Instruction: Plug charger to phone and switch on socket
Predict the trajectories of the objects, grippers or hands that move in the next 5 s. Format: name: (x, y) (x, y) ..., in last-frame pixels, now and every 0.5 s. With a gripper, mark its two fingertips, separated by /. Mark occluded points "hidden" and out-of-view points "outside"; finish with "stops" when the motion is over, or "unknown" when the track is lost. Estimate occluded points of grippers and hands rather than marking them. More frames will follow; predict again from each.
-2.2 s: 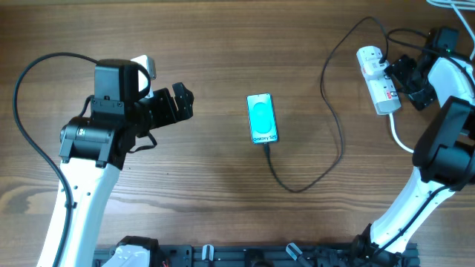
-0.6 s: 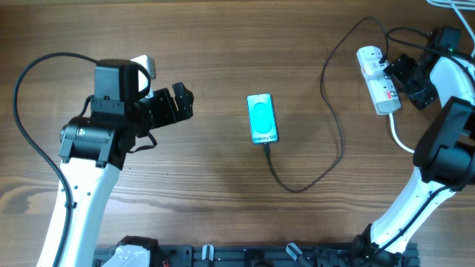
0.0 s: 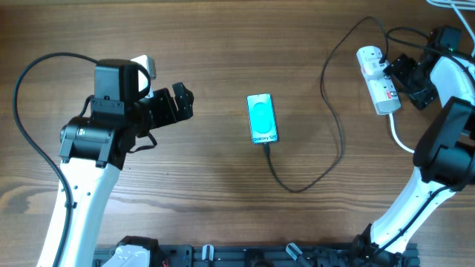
robot's right gripper: (389, 77)/(412, 100) (387, 77)/(411, 100) (383, 80)/(408, 103) (411, 66)/(439, 95) (401, 97)/(437, 127) (377, 148)/(412, 175) (374, 164)/(410, 191) (374, 164)/(410, 191) (375, 164)/(410, 191) (383, 134)/(422, 151) (340, 144)/(378, 139)

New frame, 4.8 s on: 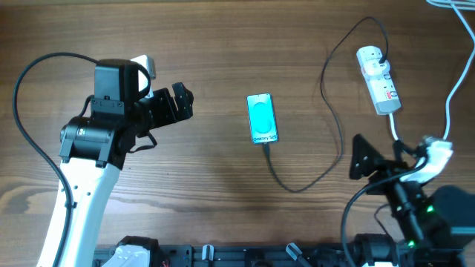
robot's right gripper: (354, 137)/(392, 141) (334, 143)/(373, 133) (329, 141)/(369, 128) (326, 142)/(364, 129) (328, 142)/(365, 134) (336, 139)/(377, 134) (339, 138)/(381, 134) stops

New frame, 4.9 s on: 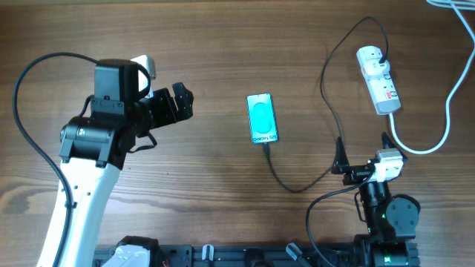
robot's left gripper: (154, 107)/(191, 97) (154, 107)/(191, 97) (154, 107)/(191, 97) (139, 117)/(177, 105) (130, 145)/(165, 131) (127, 156)/(164, 147) (121, 160)/(159, 154) (123, 148)/(163, 148) (121, 138)/(165, 142) (121, 134)/(164, 138) (123, 134)/(165, 137)

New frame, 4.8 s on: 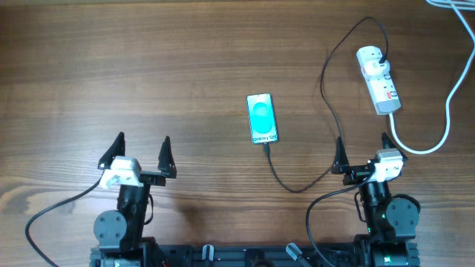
robot's left gripper: (124, 133)/(166, 137) (119, 142)/(159, 139) (117, 143)/(158, 141) (117, 144)/(157, 141) (117, 144)/(158, 141) (117, 144)/(157, 141) (115, 144)/(156, 141) stops

